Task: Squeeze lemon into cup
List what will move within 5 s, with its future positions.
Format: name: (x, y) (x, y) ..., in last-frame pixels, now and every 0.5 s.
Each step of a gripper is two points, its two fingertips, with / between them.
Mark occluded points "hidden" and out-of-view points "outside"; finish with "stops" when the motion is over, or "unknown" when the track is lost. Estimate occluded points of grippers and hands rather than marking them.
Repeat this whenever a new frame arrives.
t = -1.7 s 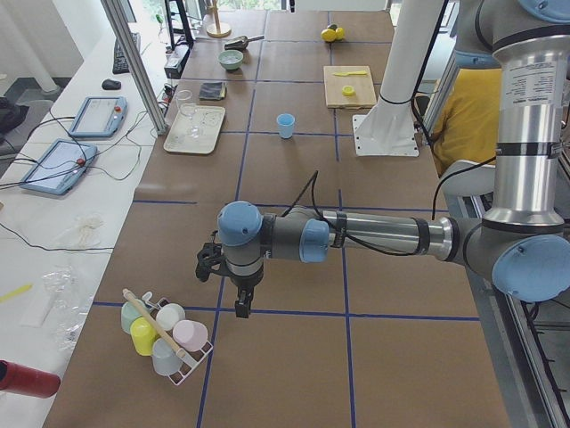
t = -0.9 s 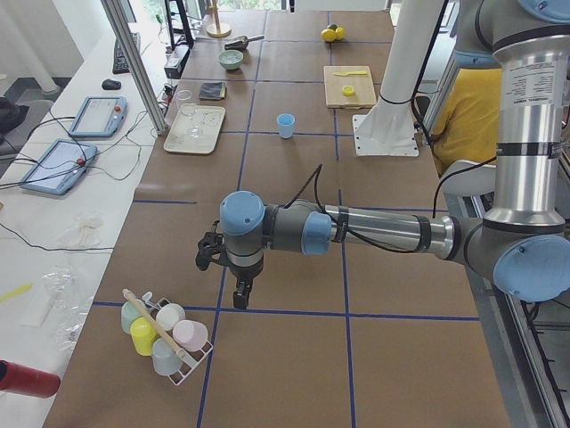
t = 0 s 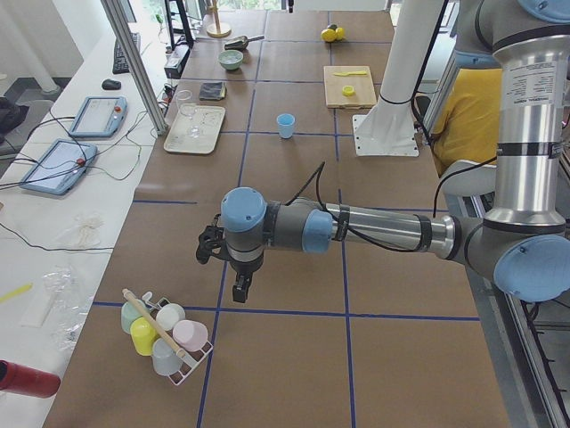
robot's left gripper: (243, 297)/(253, 266) (241, 293)/(252, 262) (241, 289)/(252, 259) (242, 286)/(253, 256) (239, 275)/(253, 248) stops
robot's right gripper: (292, 16)/(291, 9) (292, 21)/(290, 15) (290, 23)/(287, 17) (295, 40)/(292, 34) (313, 63)/(312, 57) (334, 79)/(333, 72) (349, 87)/(348, 80) (351, 90)/(350, 82) (351, 93)/(350, 85) stops

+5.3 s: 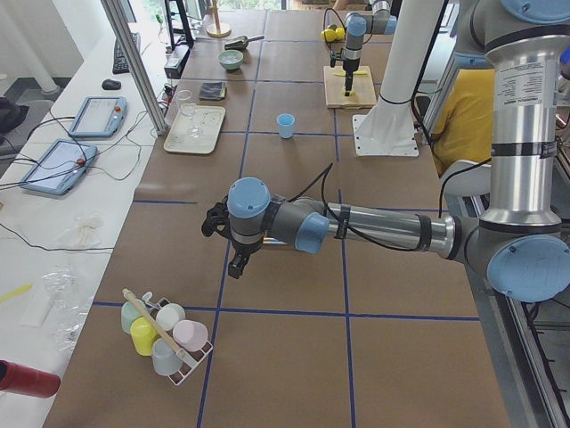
lemon slice: (348, 89) (348, 89) (349, 89) (349, 89) (350, 88) (343, 86) (337, 85) (329, 84) (310, 94) (300, 101) (295, 106)
robot's left gripper: (239, 272)/(254, 246) (241, 274)/(256, 247) (241, 274)/(256, 247) (242, 275)/(257, 248) (244, 275)/(258, 248) (246, 275)/(261, 248) (247, 276)/(261, 248) (249, 277)/(263, 250) (249, 278)/(263, 251) (251, 279)/(265, 252) (254, 280)/(268, 253)
robot's right gripper: (347, 98)/(347, 89) (346, 97)/(346, 88) (346, 97)/(346, 90) (346, 97)/(346, 90) (346, 95)/(346, 90) (346, 89)/(346, 85) (341, 86)/(341, 83) (325, 92)/(326, 89) (303, 103)/(305, 100) (288, 112)/(291, 109) (286, 115)/(289, 111)

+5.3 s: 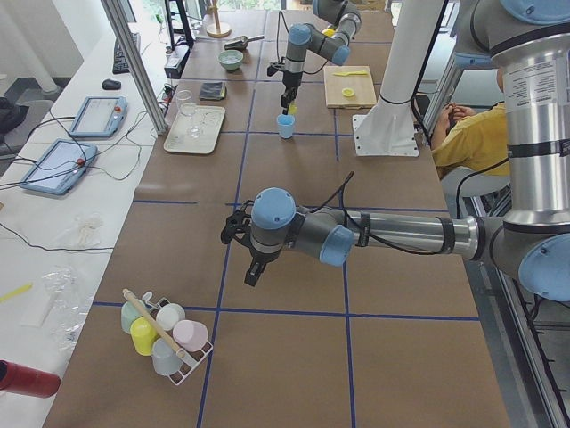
steel muddler with black tip: hidden hidden hidden hidden hidden (277, 242) (277, 242) (277, 242) (277, 242) (277, 238) (275, 216)
robot's left gripper: (254, 279)/(268, 252) (254, 278)/(269, 251) (255, 278)/(269, 251) (255, 278)/(269, 251) (257, 281)/(265, 252) (261, 271)/(267, 245) (261, 257)/(266, 233) (260, 250)/(263, 229) (258, 254)/(262, 235) (259, 249)/(260, 240) (257, 228)/(258, 222)
robot's right gripper: (286, 116)/(289, 112) (286, 118)/(289, 113) (285, 119)/(289, 114) (285, 119)/(291, 111) (286, 113)/(293, 106) (288, 90)/(293, 83) (289, 80)/(293, 73) stops

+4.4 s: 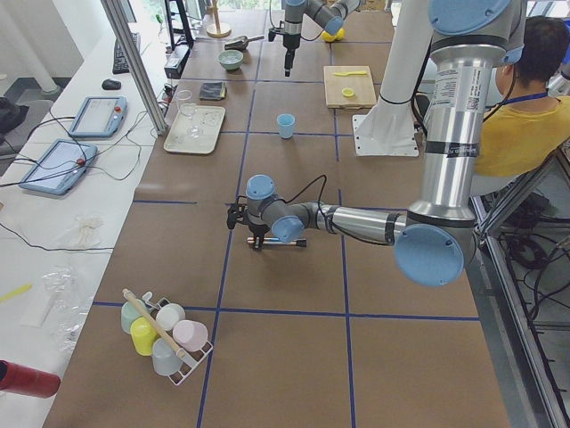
steel muddler with black tip: (277, 242) (275, 219) (276, 188) (279, 149) (280, 115) (274, 94) (273, 88) (276, 93) (278, 98) (280, 103) (281, 108)
robot's left gripper: (258, 251)/(261, 239) (257, 233)/(259, 227) (255, 180)/(258, 174) (265, 124)/(269, 119) (261, 83)/(265, 79) (257, 72)/(262, 67) (265, 80)/(269, 75) (268, 83)/(271, 79) (268, 89)/(270, 85) (270, 97)/(273, 93) (272, 102)/(274, 98)
robot's right gripper: (288, 79)/(291, 71) (288, 78)/(291, 71) (290, 77)/(292, 69) (288, 73)/(290, 65) (286, 69)/(288, 60) stops

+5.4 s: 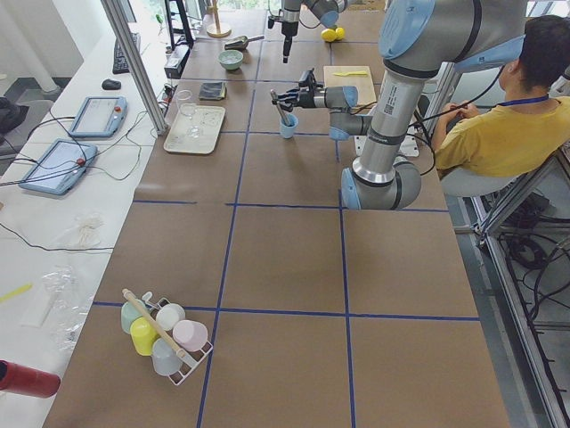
steel muddler with black tip: (281, 111) (281, 96) (279, 88) (273, 102) (268, 115) (267, 153) (269, 202) (269, 214) (270, 226) (270, 236) (271, 236)
robot's left gripper: (272, 102)/(274, 99) (272, 96)/(275, 92) (269, 68)/(272, 64) (260, 76)/(264, 73) (255, 103)/(259, 100) (246, 154)/(251, 150) (249, 200)/(252, 194) (254, 231)/(255, 225) (252, 242)/(254, 236) stops

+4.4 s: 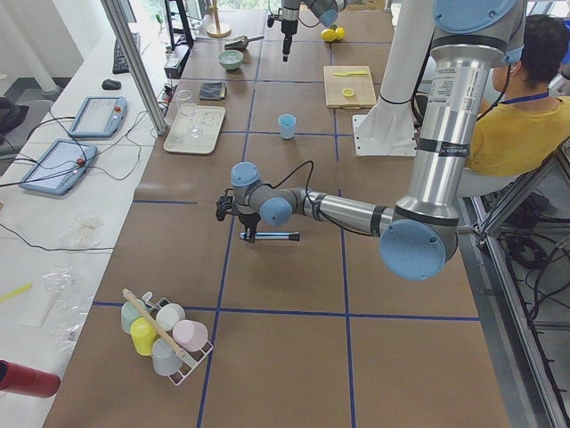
robot's left gripper: (252, 242)/(254, 236) (253, 242)/(254, 236) (255, 242)/(256, 236) (255, 242)/(256, 235) (254, 244)/(256, 231) (235, 233)/(240, 218) (212, 252)/(224, 231) (212, 284)/(228, 255) (221, 321)/(237, 288) (230, 325)/(239, 290) (234, 310)/(240, 277)
robot's right gripper: (286, 64)/(288, 57) (286, 64)/(288, 57) (286, 64)/(288, 57) (286, 64)/(288, 57) (286, 63)/(288, 57) (283, 54)/(286, 48) (281, 32)/(281, 25) (282, 20)/(280, 13) (291, 18)/(289, 12) stops

